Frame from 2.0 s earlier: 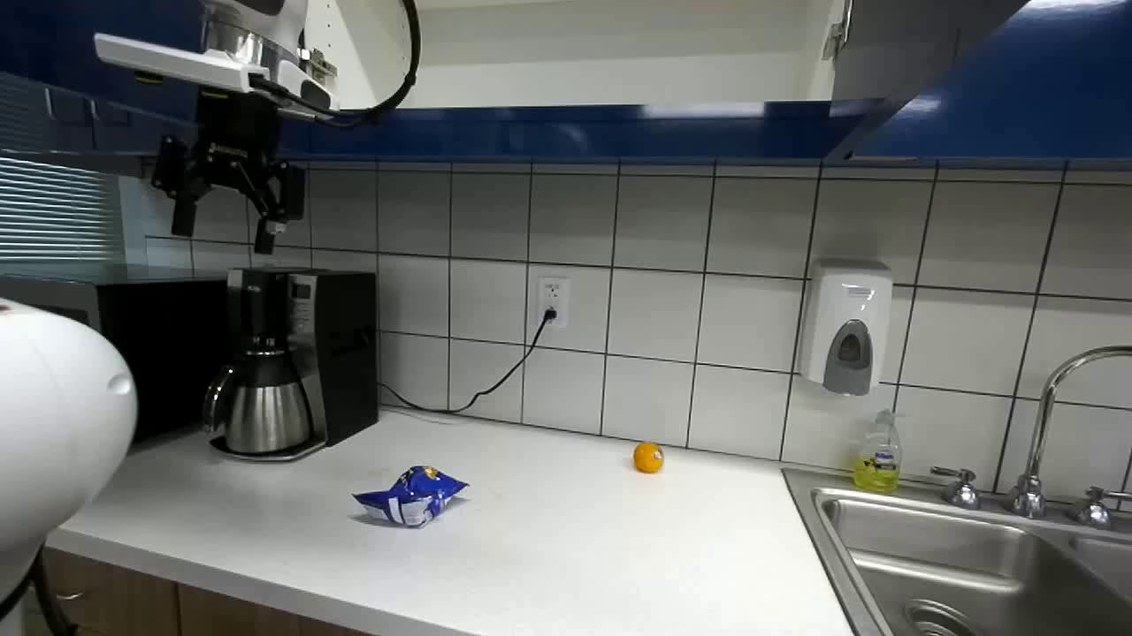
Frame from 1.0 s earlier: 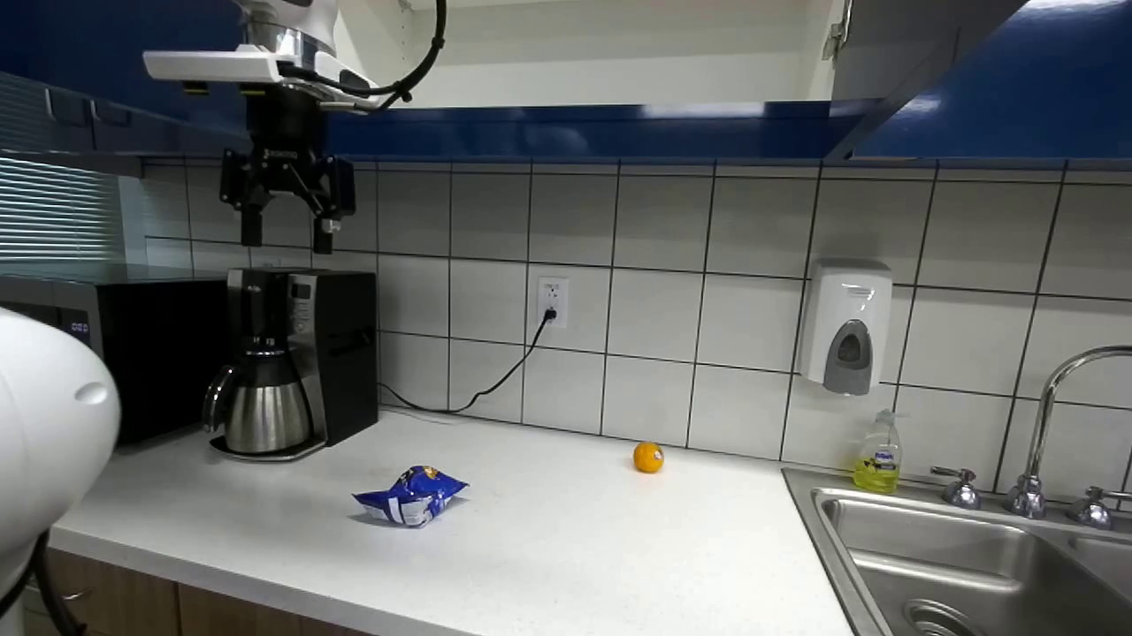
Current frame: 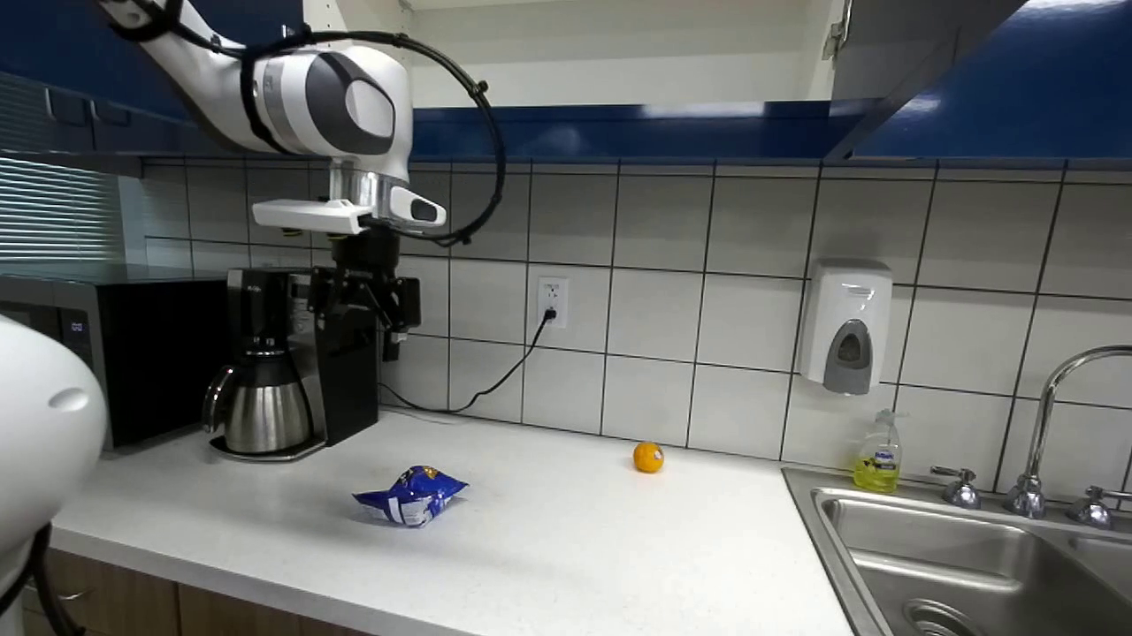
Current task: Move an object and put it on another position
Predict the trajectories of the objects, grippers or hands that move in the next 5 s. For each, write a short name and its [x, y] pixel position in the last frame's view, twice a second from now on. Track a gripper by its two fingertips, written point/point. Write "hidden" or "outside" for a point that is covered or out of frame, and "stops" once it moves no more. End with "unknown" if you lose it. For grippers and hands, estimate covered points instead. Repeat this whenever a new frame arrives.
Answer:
gripper: [391, 359]/[334, 350] [407, 408]/[353, 398] [417, 449]/[364, 440] [429, 470]/[377, 463] [432, 469]/[382, 463] [431, 472]/[382, 467] [431, 475]/[383, 469] stops

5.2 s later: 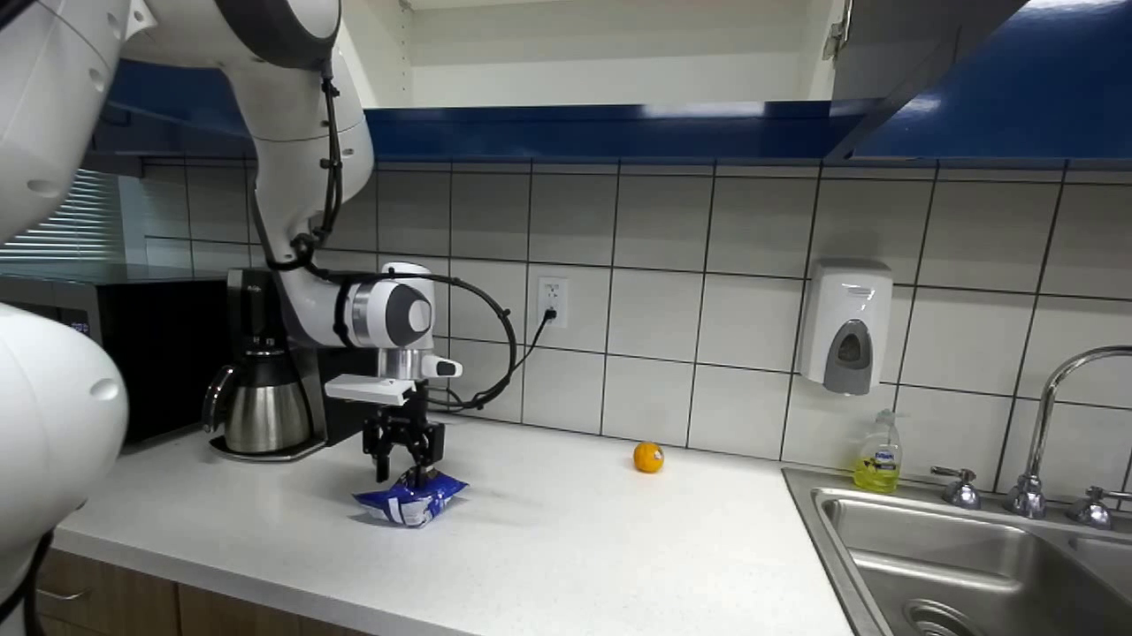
blue snack bag: [412, 496] [410, 493] [409, 489] [406, 484] [393, 465] [368, 438] [342, 373] [328, 265] [325, 145] [320, 62] [359, 50]
gripper: [422, 486]/[383, 480] [408, 491]/[396, 490] [402, 485]/[402, 485] [402, 475]/[401, 475] [392, 455]/[391, 455] [366, 435]/[365, 434] [335, 369]/[334, 369] [322, 254]/[322, 255] [315, 136]/[314, 136] [312, 51]/[311, 51] [350, 26]/[349, 26]

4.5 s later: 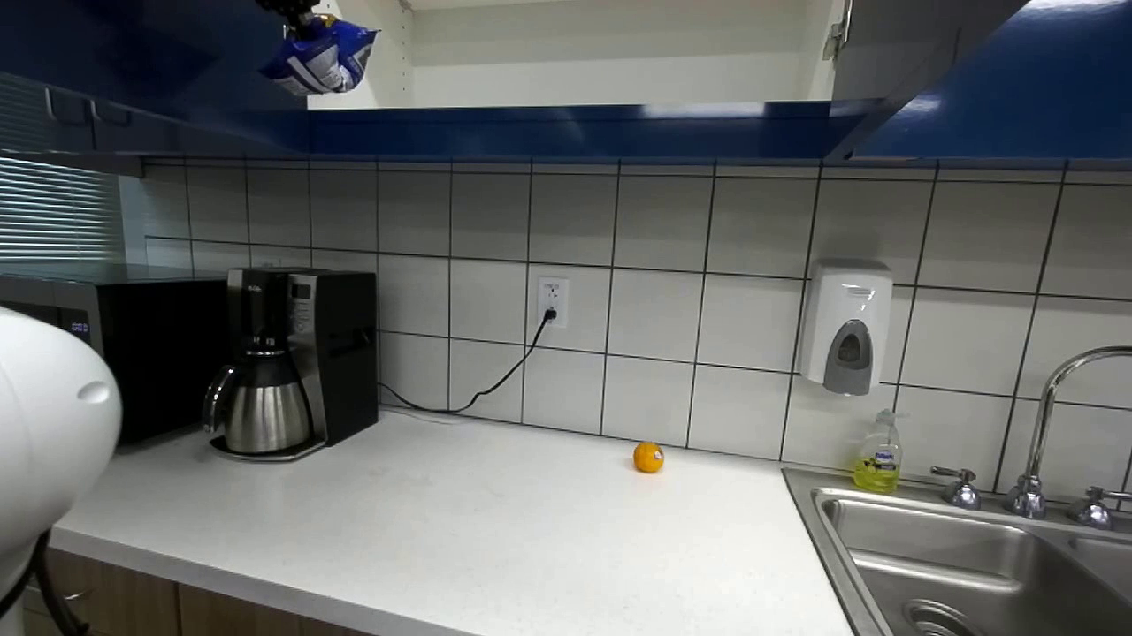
blue snack bag: [320, 57] [362, 49] [403, 42] [433, 57] [459, 75] [469, 83] [469, 88] stops
gripper: [313, 47]/[312, 47] [353, 26]/[352, 26] [397, 31]/[396, 31] [434, 51]/[434, 51] [454, 67]/[453, 67] [464, 76]/[464, 76] [467, 84]/[467, 84] [476, 81]/[456, 84] [474, 59]/[433, 63] [460, 28]/[416, 32] [420, 6]/[373, 10]

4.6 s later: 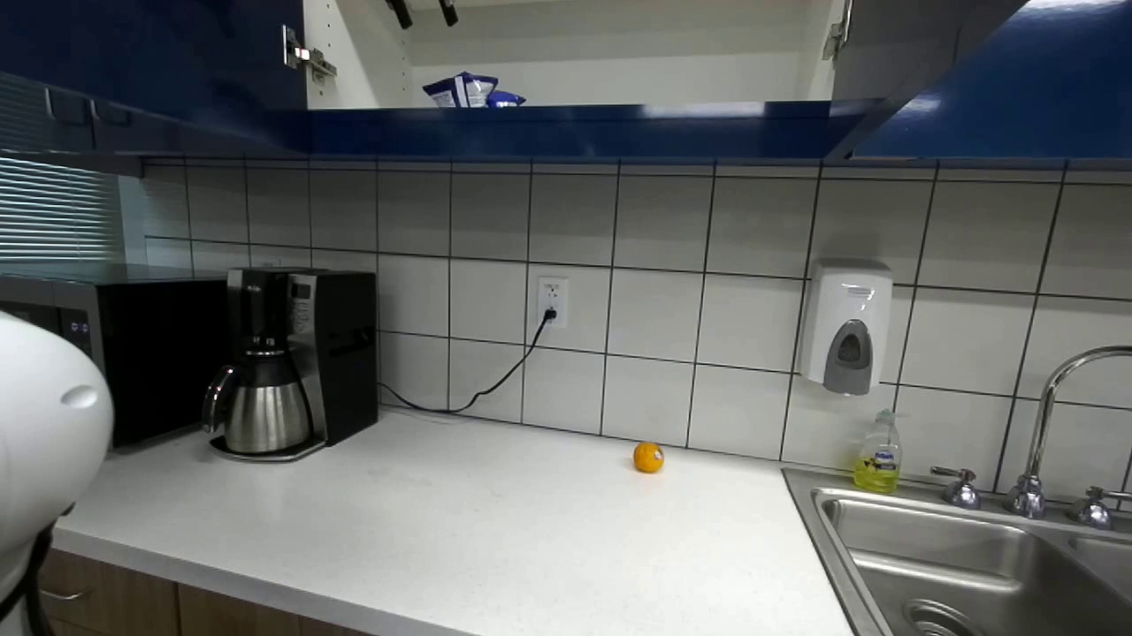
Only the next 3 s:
gripper: [454, 22]/[410, 26] [411, 6]/[364, 10] [373, 51]/[324, 53] [365, 127]/[315, 125] [369, 206]/[308, 198] [376, 253]/[312, 244] [379, 275]/[314, 266]

